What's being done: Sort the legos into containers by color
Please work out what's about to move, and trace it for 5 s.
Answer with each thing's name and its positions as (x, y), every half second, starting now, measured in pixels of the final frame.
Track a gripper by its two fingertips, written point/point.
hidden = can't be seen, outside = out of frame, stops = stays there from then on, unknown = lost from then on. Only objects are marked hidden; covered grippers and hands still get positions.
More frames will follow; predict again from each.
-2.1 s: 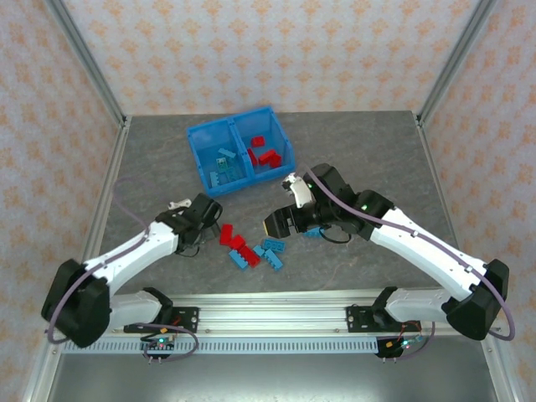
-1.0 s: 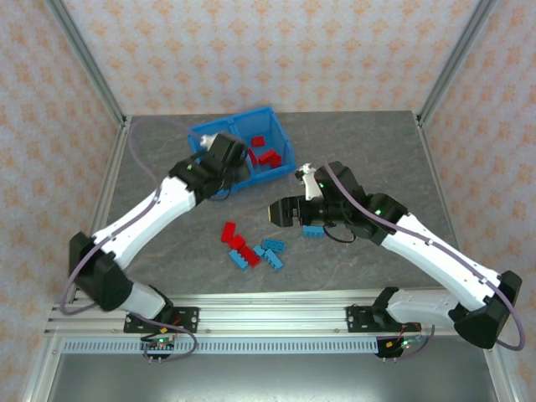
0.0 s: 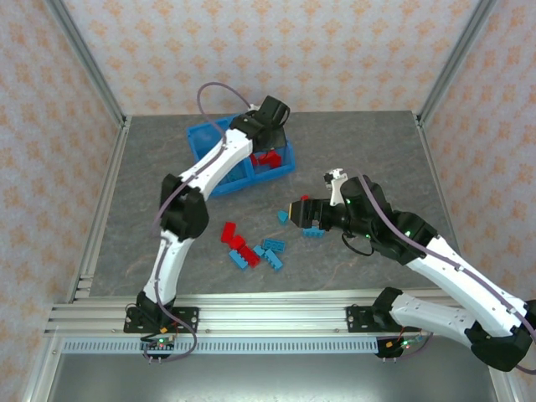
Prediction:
long red lego brick: (228, 232) (228, 232) (228, 232) (229, 233) hidden hidden hidden hidden (257, 147) stops
robot's left gripper: (262, 143)/(278, 139) (232, 200)/(249, 203) (224, 223)/(242, 226) (225, 229)/(235, 230) (242, 177)/(251, 177) (263, 131)/(271, 130) (257, 132)/(270, 129) (247, 122)/(268, 122) (262, 218)/(261, 257) (256, 224)/(252, 262) (246, 215)/(246, 253)
robot's right gripper: (292, 208)/(316, 206) (280, 212)/(304, 210) (278, 215)/(301, 213) (279, 214)/(303, 212) (279, 213)/(303, 211) (288, 209)/(311, 209) (291, 207)/(315, 209) (302, 201)/(330, 204) (309, 205)/(329, 207) (312, 207)/(321, 208) (303, 177)/(309, 178)

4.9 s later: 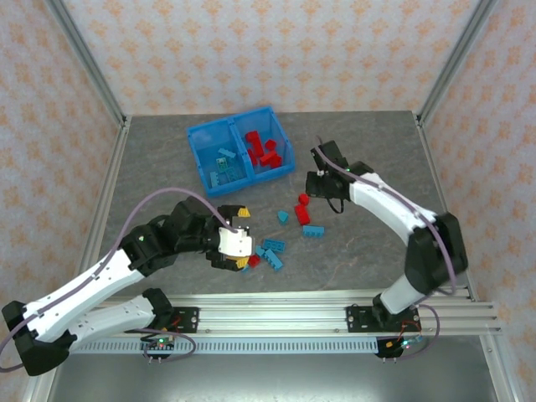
small blue sloped lego: (282, 217) (282, 217) (282, 217) (282, 217) (282, 217) (282, 217) hidden hidden hidden hidden (213, 164)
robot's left gripper: (249, 217)/(248, 255) (245, 213)/(245, 249) (242, 213)/(243, 249) (239, 211)/(240, 247) (241, 212)/(241, 248) (241, 212)/(241, 248) (241, 212)/(241, 248) (235, 206)/(239, 242) (169, 162)/(204, 180) (161, 162)/(197, 176) (184, 164)/(214, 188)
robot's right gripper: (311, 188)/(317, 189) (269, 148)/(274, 148) (258, 141)/(268, 141) (273, 156)/(286, 156) (276, 214)/(294, 207) (276, 223)/(289, 215) (282, 224)/(288, 221) (262, 193)/(270, 191) (217, 164)/(224, 164) (211, 167)/(222, 167) (254, 177)/(272, 176)

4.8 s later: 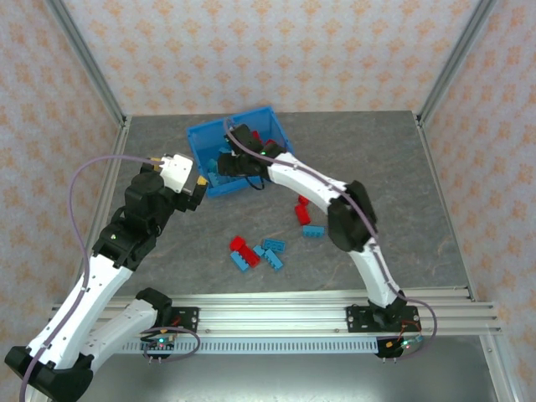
long blue lego brick: (313, 231) (313, 231) (313, 231) hidden hidden hidden hidden (217, 165) stops
robot's left gripper: (163, 162)/(199, 177) (232, 195)/(239, 231) (243, 218)/(240, 253) (240, 215)/(238, 251) (203, 178)/(223, 208) (156, 165)/(192, 177) (149, 163)/(186, 173) (149, 163)/(186, 171) (155, 164)/(186, 160) (253, 194)/(275, 187) (287, 214)/(306, 210)
robot's right gripper: (222, 167)/(234, 167) (297, 211)/(328, 211) (301, 228)/(329, 231) (306, 230)/(323, 232) (258, 193)/(276, 193) (206, 153)/(222, 157) (202, 142)/(218, 148) (197, 129)/(219, 136) (274, 182)/(302, 178) (321, 215)/(352, 214) (338, 226)/(368, 231)

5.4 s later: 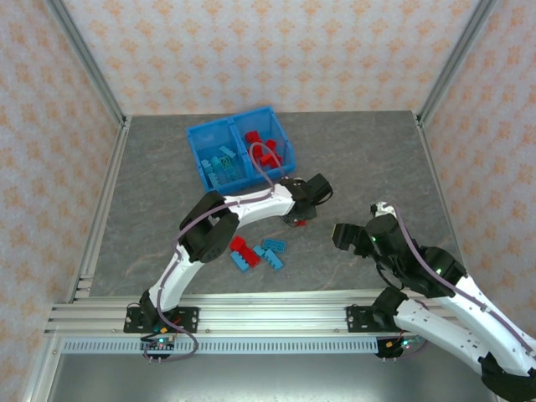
long red lego brick: (300, 216) hidden hidden hidden hidden (267, 142) (267, 142) (267, 142) hidden hidden (267, 142)
robot's left gripper: (293, 215)/(302, 213) (281, 186)/(289, 185) (255, 124)/(262, 122) (253, 121)/(270, 118) (249, 146)/(281, 157) (216, 202)/(240, 234) (236, 226)/(245, 261) (218, 221)/(233, 255) (206, 212)/(225, 244) stops
robot's right gripper: (339, 228)/(370, 233) (332, 229)/(361, 233) (330, 228)/(359, 233) (328, 229)/(357, 233) (313, 220)/(344, 222) (294, 198)/(320, 196) (300, 200)/(312, 199) (297, 196)/(303, 195) (264, 142)/(270, 142) (259, 146)/(268, 146) (266, 154)/(279, 153)

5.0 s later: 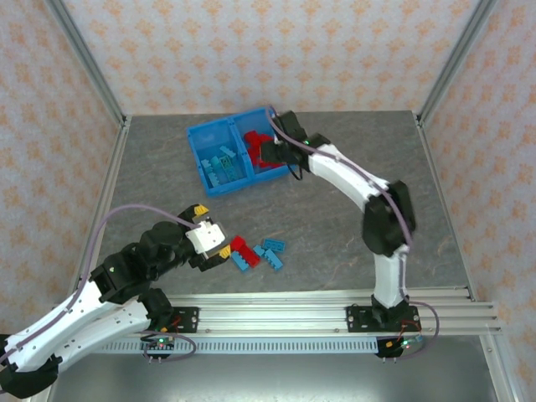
long blue lego brick: (273, 260) hidden hidden hidden (232, 190) (212, 170) (217, 176) stops
robot's left gripper: (209, 212)/(228, 244) (216, 216)/(232, 248) (221, 223)/(233, 257) (225, 227)/(235, 261) (188, 203)/(215, 231) (180, 198)/(211, 220) (180, 198)/(211, 220) (182, 196)/(213, 218) (190, 205)/(214, 193) (254, 235)/(271, 219) (272, 243)/(284, 229)
robot's right gripper: (266, 153)/(278, 152) (278, 250)/(295, 245) (271, 267)/(285, 262) (271, 255)/(277, 253) (223, 190)/(229, 188) (214, 169)/(219, 168) (213, 169)/(224, 166) (256, 171)/(274, 166) (299, 209)/(327, 203) (312, 221)/(344, 216) (319, 224)/(351, 221)

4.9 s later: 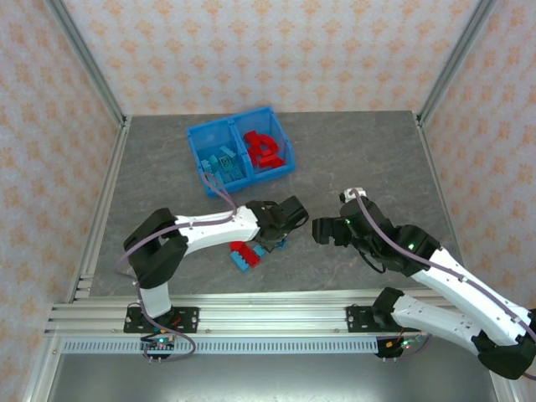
wide blue lego brick: (276, 240) hidden hidden hidden hidden hidden (210, 144) stops
robot's left gripper: (271, 240)/(284, 226) (276, 244)/(282, 238) (269, 212)/(276, 206) (208, 132)/(215, 126) (208, 145)/(219, 139) (198, 142)/(213, 134) (186, 191)/(214, 203) (201, 235)/(217, 267) (208, 238)/(220, 272) (210, 237)/(222, 271) (180, 218)/(207, 242)
robot's right gripper: (319, 223)/(351, 220) (321, 224)/(353, 222) (306, 242)/(334, 242) (304, 240)/(331, 241) (305, 240)/(332, 242) (303, 238)/(330, 240) (262, 251)/(286, 247) (250, 257)/(268, 252) (258, 250)/(268, 247) (259, 242)/(265, 241) (222, 172)/(227, 171)

